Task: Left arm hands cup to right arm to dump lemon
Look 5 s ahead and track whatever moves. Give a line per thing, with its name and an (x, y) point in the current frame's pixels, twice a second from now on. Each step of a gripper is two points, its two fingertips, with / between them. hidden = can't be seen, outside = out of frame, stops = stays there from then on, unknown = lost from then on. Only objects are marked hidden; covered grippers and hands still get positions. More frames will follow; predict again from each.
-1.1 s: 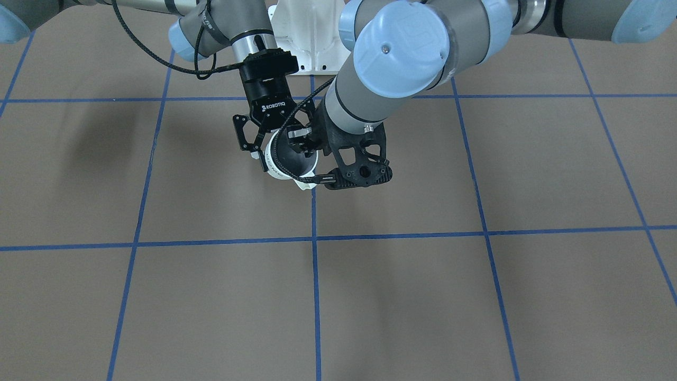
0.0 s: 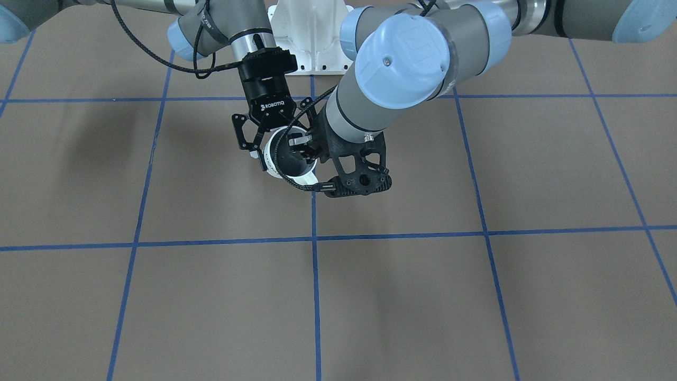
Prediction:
white mug: (289, 157) (290, 157) (291, 158) (300, 160) (334, 168) (368, 175) (435, 183) (514, 191) (578, 193) (588, 176) (567, 171)
robot's left gripper: (320, 157)/(309, 158) (314, 155)/(312, 155) (314, 155)/(312, 155) (316, 157)/(314, 158) (330, 163)/(328, 163) (380, 166)/(378, 166) (488, 193)/(486, 193) (560, 199)/(558, 200) (605, 183)/(603, 184) (611, 166)/(609, 167) (573, 165)/(571, 165)
robot's right gripper: (309, 160)/(267, 172) (310, 159)/(268, 171) (313, 155)/(267, 169) (311, 157)/(265, 170) (312, 157)/(266, 170) (307, 162)/(259, 175) (254, 206)/(201, 220) (125, 230)/(63, 248) (12, 214)/outside outside outside

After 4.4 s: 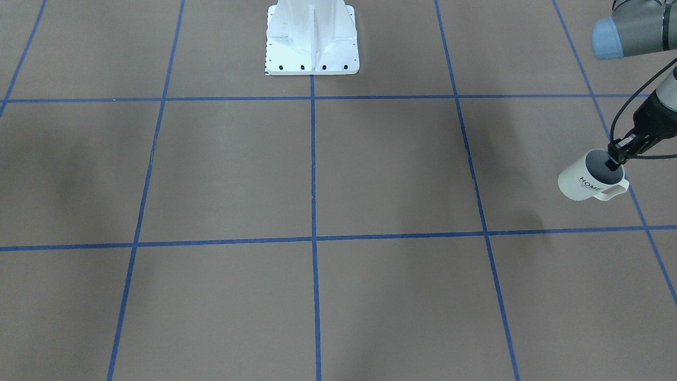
white mug: (590, 177) (570, 171) (550, 166) stops
robot's left gripper: (612, 167)/(610, 168) (576, 165)/(575, 166) (569, 158)/(567, 159) (589, 145)/(564, 148) (651, 141)/(611, 142) outside/(640, 140) outside/(659, 135) outside/(661, 139) outside/(664, 134) outside outside

